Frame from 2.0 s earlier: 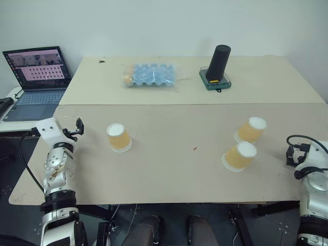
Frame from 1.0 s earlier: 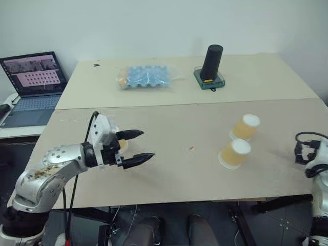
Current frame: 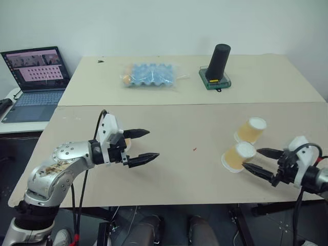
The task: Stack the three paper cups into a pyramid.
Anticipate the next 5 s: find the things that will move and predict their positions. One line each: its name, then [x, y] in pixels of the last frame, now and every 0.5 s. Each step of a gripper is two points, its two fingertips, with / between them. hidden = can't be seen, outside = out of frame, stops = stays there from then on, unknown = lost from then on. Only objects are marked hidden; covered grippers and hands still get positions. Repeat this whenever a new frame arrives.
yellow and white paper cup: [238, 157] [238, 157] [237, 154] [213, 131] [173, 135] [162, 139] [167, 138] stops
yellow and white paper cup: [249, 131] [249, 131] [249, 131] [246, 130] [245, 130] [245, 130] [245, 130] [245, 130] [245, 129] stops
left gripper: [160, 154]/[150, 132] [159, 152]/[149, 131] [159, 152]/[148, 131] [156, 156]/[146, 135] [155, 158]/[143, 137] [153, 157]/[140, 137] [154, 157]/[142, 136] [155, 156]/[143, 135] [154, 154]/[143, 134] stops
right gripper: [242, 164]/[256, 150] [232, 158]/[247, 143] [230, 154]/[244, 141] [208, 132]/[223, 116] [169, 136]/[177, 120] [158, 142]/[165, 124] [177, 142]/[184, 125] [216, 147]/[230, 135] [228, 138]/[247, 131] [232, 128]/[254, 122] [236, 121]/[257, 117]

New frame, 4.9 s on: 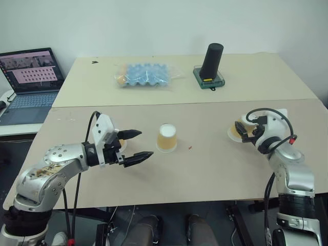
yellow and white paper cup: [243, 129] [241, 129] [211, 119] [198, 140] [186, 139] [184, 139] [186, 139] [188, 139] stops
left gripper: [154, 152]/[142, 133] [154, 153]/[142, 133] [154, 153]/[142, 133] [155, 153]/[143, 133] [154, 151]/[141, 131] [154, 151]/[141, 131] [154, 151]/[141, 131] [152, 144]/[137, 126] [123, 126]/[97, 120] [118, 125]/[91, 123] [123, 125]/[98, 123]
right gripper: [235, 121]/[258, 117] [237, 120]/[255, 117] [208, 117]/[221, 103] [194, 140]/[202, 125] [181, 139]/[189, 125] [180, 141]/[188, 122] [185, 142]/[192, 124] [199, 136]/[209, 117] [215, 138]/[227, 118] [218, 141]/[229, 121] [218, 145]/[227, 125]

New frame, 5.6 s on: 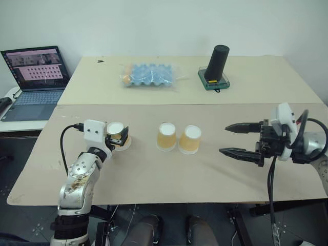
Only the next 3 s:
yellow and white paper cup: [119, 136] [121, 120] [163, 96] [177, 108] [179, 117] stops
left gripper: [128, 126]/[106, 123] [129, 109]/[109, 105] [173, 86]/[159, 73] [188, 102]/[181, 87] [191, 114]/[186, 98] [192, 115]/[189, 98] [189, 108]/[187, 90]
right gripper: [219, 150]/[224, 129] [218, 148]/[225, 128] [217, 147]/[226, 128] [218, 150]/[229, 131] [219, 149]/[232, 131] stops

